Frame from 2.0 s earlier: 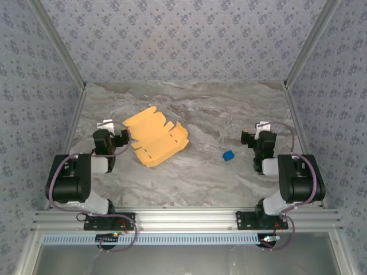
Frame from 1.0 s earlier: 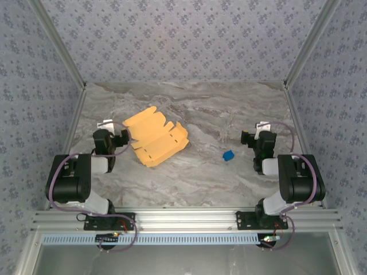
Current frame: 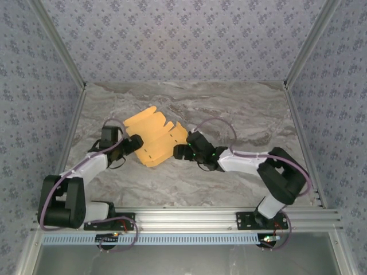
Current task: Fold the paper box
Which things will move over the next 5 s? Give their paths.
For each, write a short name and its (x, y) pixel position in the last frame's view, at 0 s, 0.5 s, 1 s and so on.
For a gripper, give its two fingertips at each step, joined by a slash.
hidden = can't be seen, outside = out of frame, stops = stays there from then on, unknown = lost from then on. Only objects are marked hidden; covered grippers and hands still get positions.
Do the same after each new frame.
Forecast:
yellow paper box: (155, 137) (155, 137) (158, 133) (176, 120) (179, 121) (181, 128) (182, 130) (183, 127) (183, 128) (182, 130) (184, 126)
robot's left gripper: (126, 150)/(140, 141) (134, 152)/(148, 144) (128, 148)/(143, 140) (133, 89)/(151, 97) (164, 94)/(172, 117) (174, 102)/(177, 119) (176, 109)/(177, 113) (173, 111)/(173, 112) (167, 112)/(167, 112) (166, 112)/(166, 112) (165, 111)/(167, 122)
robot's right gripper: (177, 150)/(193, 151) (176, 144)/(184, 147) (186, 134)/(187, 134) (198, 100)/(198, 100) (202, 105)/(203, 105) (201, 108)/(201, 108) (202, 112)/(202, 112) (204, 118)/(209, 106) (210, 115)/(216, 103) (205, 111)/(205, 110) (206, 112)/(206, 111)

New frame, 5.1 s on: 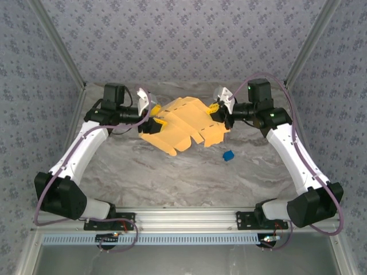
yellow paper box: (185, 125) (182, 129) (180, 129) (179, 129) (177, 129) (180, 134) (189, 150) (187, 154) (190, 149) stops
robot's left gripper: (164, 112)/(167, 124) (168, 111)/(170, 119) (171, 114)/(171, 115) (170, 112)/(171, 112) (171, 110)/(171, 110) (172, 115)/(172, 115) (162, 127)/(168, 126) (166, 136)/(173, 137) (185, 150)/(188, 151) (189, 147)/(190, 147) (191, 144)/(192, 144)
robot's right gripper: (206, 112)/(207, 112) (206, 114)/(206, 113) (207, 111)/(207, 111) (204, 106)/(204, 106) (202, 104)/(202, 103) (202, 108)/(202, 108) (204, 132)/(204, 132) (204, 135)/(205, 134) (206, 130)/(206, 130) (207, 129)/(207, 129) (199, 130)/(199, 130)

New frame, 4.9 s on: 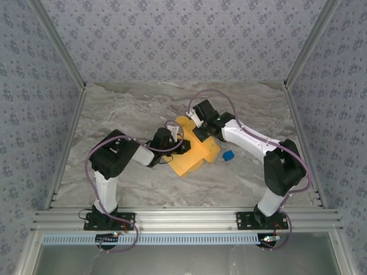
robot's left gripper: (191, 145)/(192, 145) (191, 143)/(192, 143) (189, 143)/(192, 143) (185, 144)/(189, 143) (172, 144)/(177, 143) (162, 141)/(168, 139) (172, 138)/(179, 139) (178, 133)/(185, 136) (173, 134)/(181, 138) (180, 137)/(185, 139) (185, 139)/(190, 141)
robot's right gripper: (201, 130)/(201, 130) (196, 131)/(197, 130) (202, 127)/(202, 127) (200, 126)/(200, 126) (201, 126)/(201, 126) (200, 124)/(200, 124) (206, 124)/(206, 123) (205, 127)/(205, 126) stops

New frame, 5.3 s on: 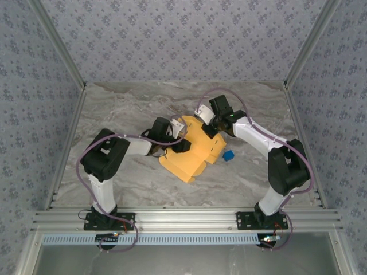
robot's left gripper: (186, 142)/(192, 145) (182, 129)/(188, 133) (176, 120)/(182, 123) (177, 127)/(183, 130) (174, 118)/(180, 119) (183, 114)/(188, 117) (191, 120)/(195, 123) (173, 120)/(179, 123) (142, 121)/(151, 121) (154, 125)/(161, 127) (165, 132)/(171, 135)
robot's right gripper: (205, 127)/(205, 127) (205, 125)/(205, 125) (203, 127)/(204, 127) (203, 125)/(203, 125) (202, 125)/(203, 125) (202, 126)/(202, 125) (202, 126)/(202, 126) (203, 124)/(203, 124) (198, 127)/(198, 127) stops

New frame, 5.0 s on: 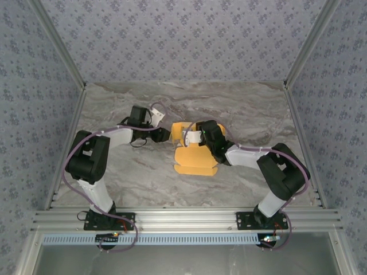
robot's left gripper: (166, 132)/(171, 135) (172, 132)/(176, 136) (176, 132)/(179, 136) (178, 132)/(181, 136) (181, 134)/(183, 138) (181, 133)/(184, 136) (181, 131)/(185, 135) (181, 130)/(185, 134) (182, 128)/(188, 132) stops

